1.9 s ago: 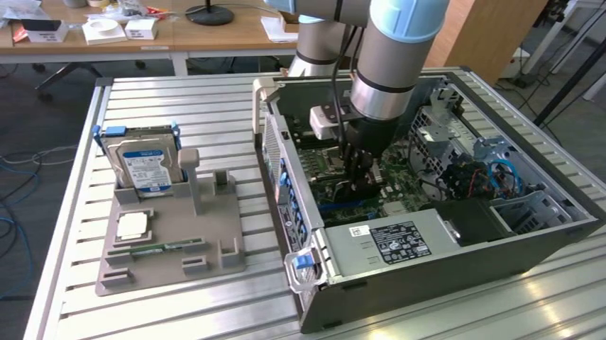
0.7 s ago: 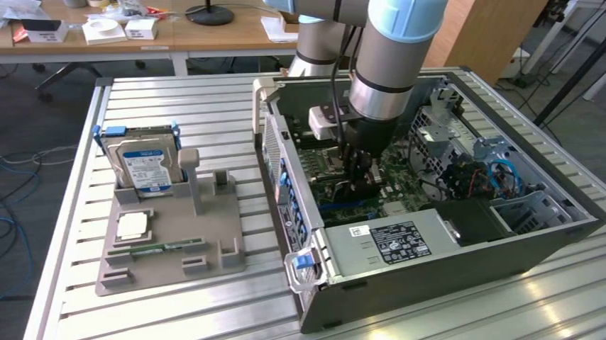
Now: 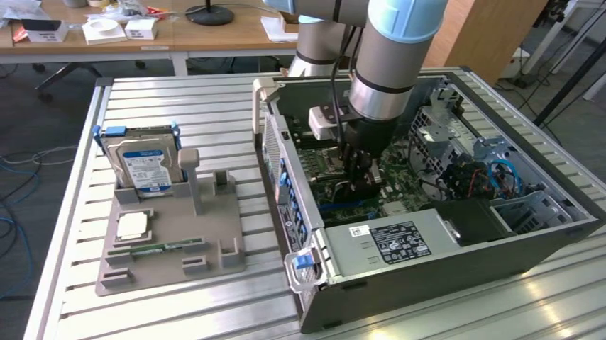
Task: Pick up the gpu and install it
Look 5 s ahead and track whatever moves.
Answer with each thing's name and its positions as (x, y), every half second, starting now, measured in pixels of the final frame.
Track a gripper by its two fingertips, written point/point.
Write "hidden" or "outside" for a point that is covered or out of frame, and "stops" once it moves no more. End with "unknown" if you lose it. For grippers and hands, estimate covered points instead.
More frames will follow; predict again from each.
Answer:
gripper: (346, 187)/(350, 194) (346, 187)/(350, 195) (346, 185)/(351, 196) (346, 185)/(351, 196) (345, 185)/(351, 195) (345, 185)/(351, 195) (345, 184)/(351, 195) (346, 182)/(351, 193) (347, 179)/(353, 189) (349, 174)/(354, 185) (350, 170)/(356, 180)

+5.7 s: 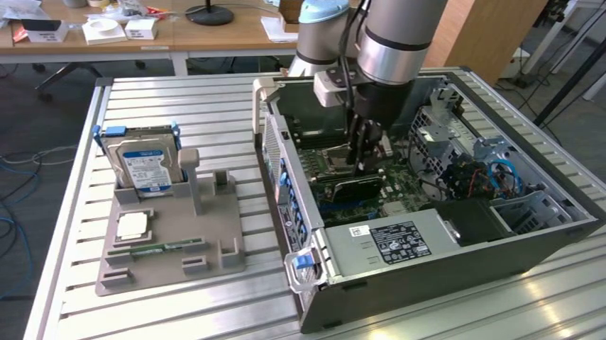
gripper: (352, 165)/(358, 175) (353, 160)/(359, 171) (354, 156)/(360, 167) (355, 153)/(361, 164) (355, 152)/(362, 163) (355, 152)/(362, 163) (355, 152)/(362, 163) (356, 153)/(361, 163) (358, 157)/(359, 159) stops

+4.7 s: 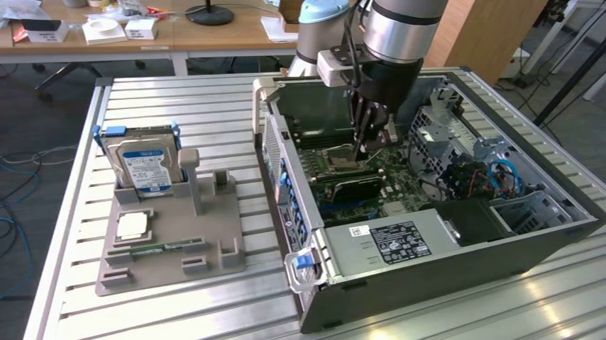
gripper: (358, 158)/(358, 158) (357, 161)/(358, 161) (357, 163)/(357, 163) (356, 164)/(357, 164) (356, 166)/(356, 166) (355, 169)/(355, 169) (354, 172)/(354, 173) (353, 174)/(353, 174) stops

